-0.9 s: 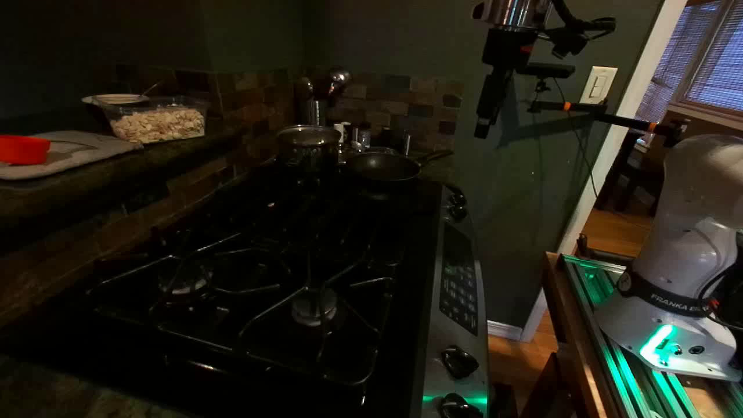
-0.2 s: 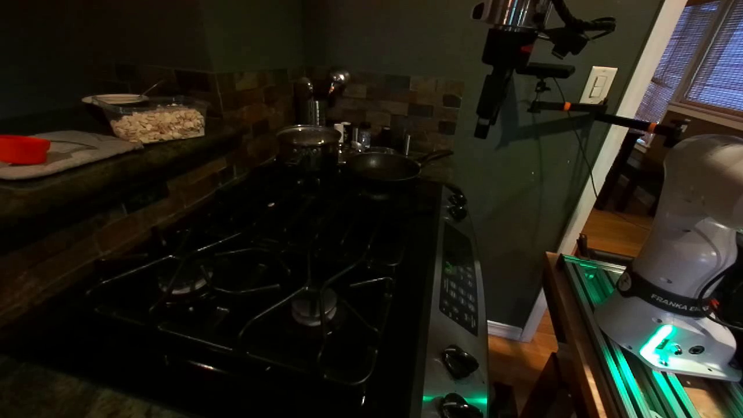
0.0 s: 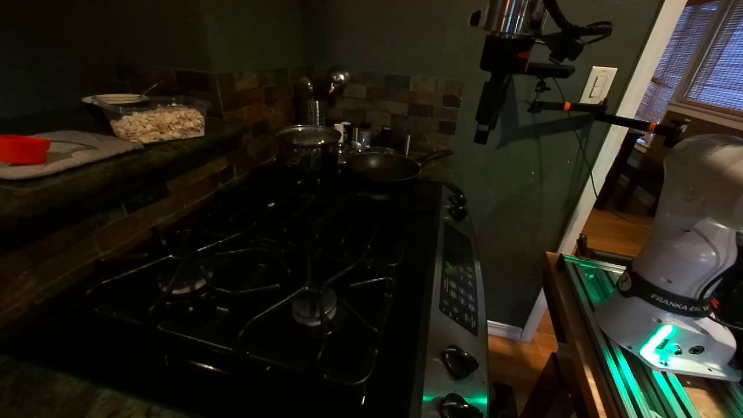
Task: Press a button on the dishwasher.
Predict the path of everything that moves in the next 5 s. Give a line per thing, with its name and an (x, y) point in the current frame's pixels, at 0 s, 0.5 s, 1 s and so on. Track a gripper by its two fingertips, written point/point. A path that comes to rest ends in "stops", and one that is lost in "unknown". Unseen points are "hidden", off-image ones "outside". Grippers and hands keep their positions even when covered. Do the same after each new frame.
gripper: (488, 129)/(480, 143) (490, 165)/(485, 179) (483, 200)/(482, 204) (475, 224)/(475, 224) (461, 232)/(461, 233) (454, 236)/(454, 236) (453, 239)/(453, 239) (453, 239)/(452, 239) (452, 238)/(452, 239) (452, 239)/(452, 239) (458, 232)/(458, 232)

